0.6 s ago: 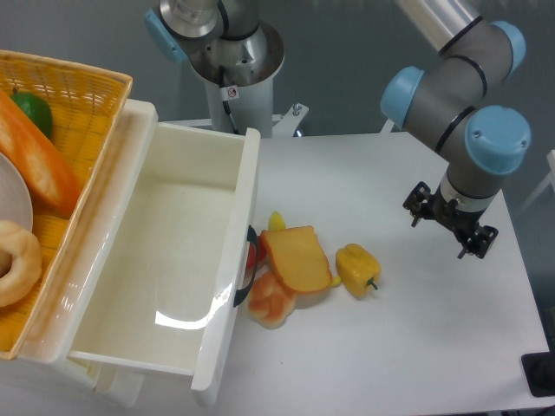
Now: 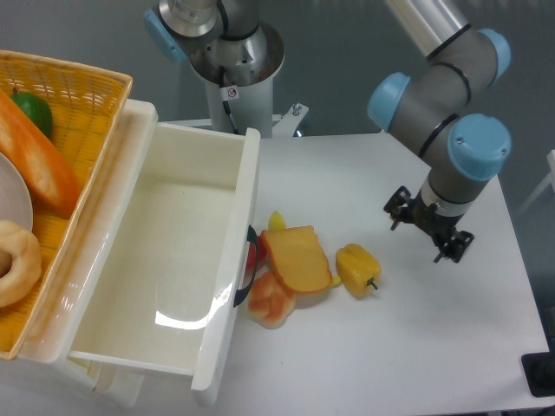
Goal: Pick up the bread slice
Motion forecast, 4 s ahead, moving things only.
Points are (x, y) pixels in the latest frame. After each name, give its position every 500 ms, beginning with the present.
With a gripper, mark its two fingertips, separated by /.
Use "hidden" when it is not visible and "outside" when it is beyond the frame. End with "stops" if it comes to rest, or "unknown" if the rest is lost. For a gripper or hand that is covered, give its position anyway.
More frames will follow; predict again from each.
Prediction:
bread slice: (297, 259) (297, 259) (297, 259) (297, 259) (297, 259) (302, 257) (309, 254) (320, 248) (367, 233)
yellow banana: (299, 261) (299, 261) (299, 261) (299, 261) (299, 261) (303, 261) (309, 262) (316, 261) (316, 261)
yellow bell pepper: (357, 270) (357, 270) (357, 270) (357, 270) (357, 270) (364, 268) (372, 266) (378, 265) (378, 265)
gripper: (438, 254)/(398, 224) (403, 274)/(364, 244) (366, 297)/(329, 265) (337, 308)/(311, 274) (322, 302)/(299, 267) (315, 301)/(297, 274) (314, 280)/(314, 280) (323, 272)/(323, 272) (372, 245)/(372, 245)

